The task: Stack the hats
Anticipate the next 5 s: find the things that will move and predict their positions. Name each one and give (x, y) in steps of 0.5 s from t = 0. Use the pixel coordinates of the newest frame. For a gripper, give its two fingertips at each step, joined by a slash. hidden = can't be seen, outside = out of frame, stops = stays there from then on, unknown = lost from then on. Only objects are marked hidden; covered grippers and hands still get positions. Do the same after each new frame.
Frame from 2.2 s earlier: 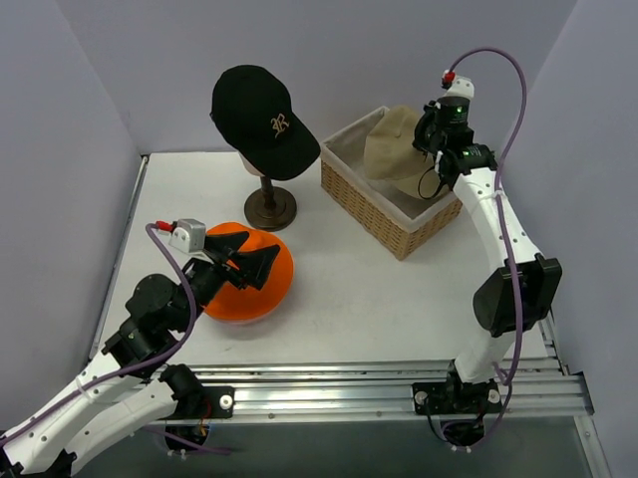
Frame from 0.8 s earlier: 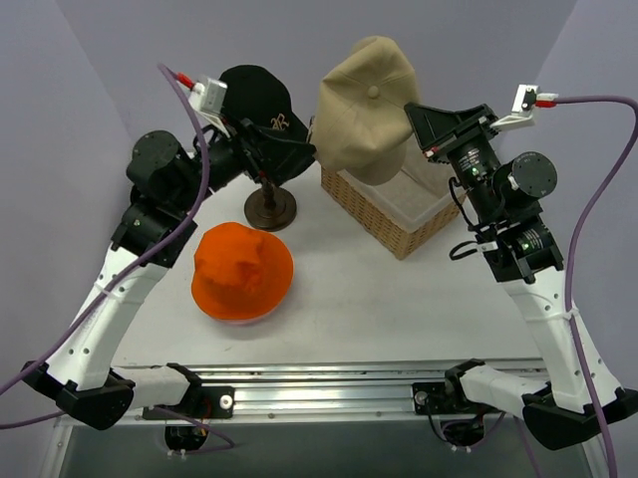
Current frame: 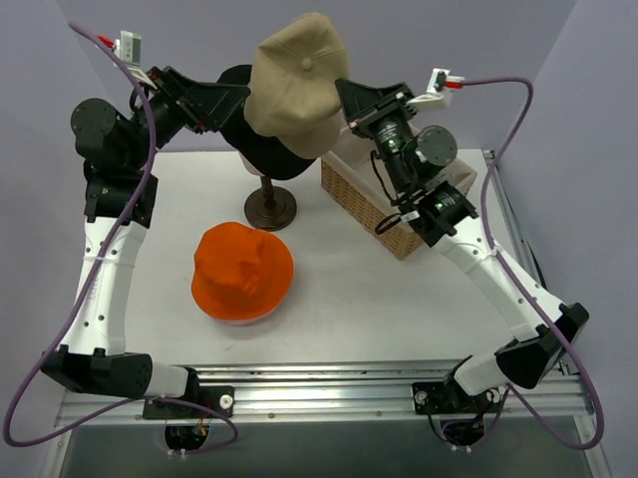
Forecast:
beige baseball cap: (298, 86) (266, 76) (254, 73) (258, 80) (258, 91) (259, 106) (261, 114) stops
robot's left gripper: (229, 85)/(246, 87) (202, 76)/(210, 69) (193, 67)/(206, 62) (202, 75)/(211, 69) (204, 72)/(211, 68) (198, 89)/(210, 82) (190, 91)/(202, 85) (192, 87)/(204, 82) (195, 91)/(207, 86) stops
robot's right gripper: (338, 80)/(341, 82) (302, 71)/(305, 73) (287, 65)/(290, 67) (285, 67)/(290, 71) (284, 70)/(290, 74) (282, 69)/(291, 75) (299, 91)/(312, 97) (333, 108)/(342, 114) (331, 119)/(338, 127) (326, 126)/(332, 134) (325, 128)/(332, 137)

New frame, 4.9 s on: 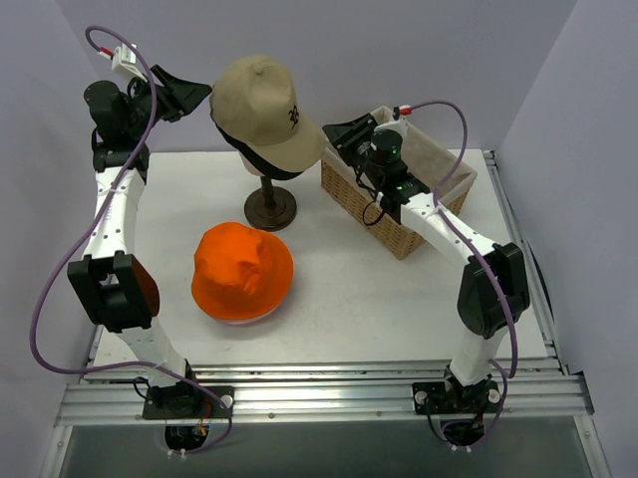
robot's left gripper: (197, 91)/(209, 86) (198, 94)/(210, 89) (200, 96)/(211, 90) (200, 96)/(211, 91) (198, 97)/(211, 91) (194, 98)/(208, 92) (195, 99)/(208, 93) (197, 98)/(211, 93) (197, 98)/(211, 92) (182, 115)/(198, 104) (201, 148)/(214, 141)
robot's right gripper: (325, 128)/(332, 137) (321, 131)/(327, 140) (318, 134)/(324, 141) (323, 135)/(326, 139) (319, 138)/(322, 142) (315, 141)/(318, 144) stops

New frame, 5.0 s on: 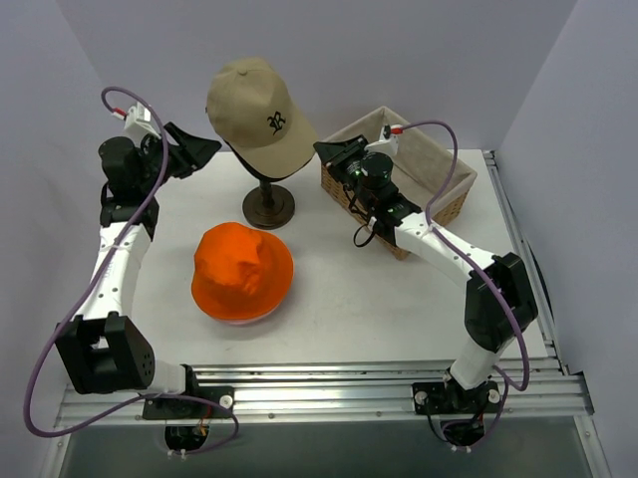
robot's left gripper: (206, 149)/(218, 142) (234, 167)/(243, 164) (240, 164)/(246, 162) (242, 164)/(248, 163) (245, 165)/(248, 164) (247, 165)/(248, 165) (248, 165)/(249, 164) (247, 165)/(249, 165) (209, 170)/(220, 165) (159, 98)/(173, 93) (176, 84)/(190, 82)
robot's right gripper: (315, 145)/(318, 148) (315, 145)/(318, 148) (315, 145)/(318, 148) (316, 146)/(318, 148) (316, 146)/(318, 148) (316, 146)/(318, 149) (313, 149)/(315, 152) (311, 152)/(313, 155) (310, 154)/(312, 156) (310, 152)/(319, 160) (302, 134)/(325, 137)

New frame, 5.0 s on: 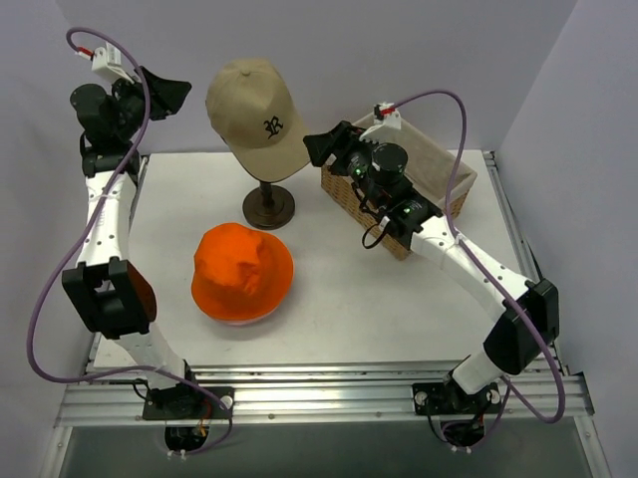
robot's left gripper: (175, 85)/(189, 82) (200, 82)/(213, 83) (201, 81)/(214, 83) (204, 83)/(218, 84) (204, 83)/(218, 85) (187, 92)/(203, 91) (187, 93)/(202, 91) (195, 93)/(210, 92) (197, 93)/(212, 92) (187, 97)/(210, 94) (169, 91)/(199, 85)
robot's right gripper: (305, 138)/(327, 142) (263, 130)/(294, 120) (258, 138)/(288, 127) (257, 139)/(287, 128) (257, 139)/(287, 128) (281, 131)/(310, 124) (310, 80)/(335, 81) (294, 97)/(317, 97) (294, 108)/(314, 108) (315, 116)/(335, 118) (345, 116)/(370, 117)

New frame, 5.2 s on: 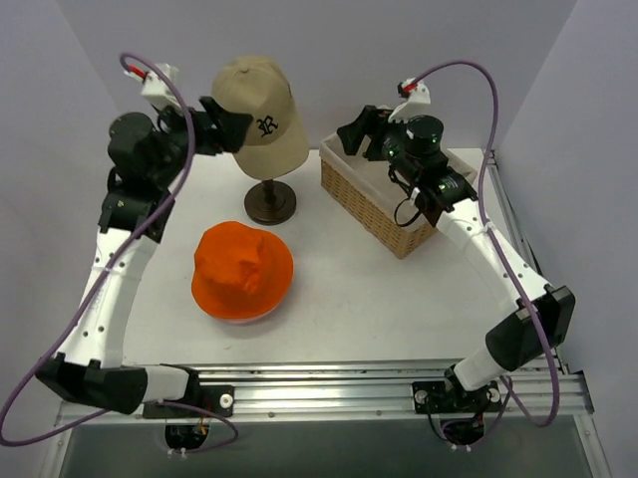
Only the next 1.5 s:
robot's left gripper: (216, 115)/(248, 117) (286, 214)/(316, 232) (288, 230)/(320, 252) (284, 228)/(316, 250)
robot's right gripper: (338, 132)/(367, 132) (356, 176)/(396, 177) (403, 206)/(444, 209) (405, 207)/(446, 211)

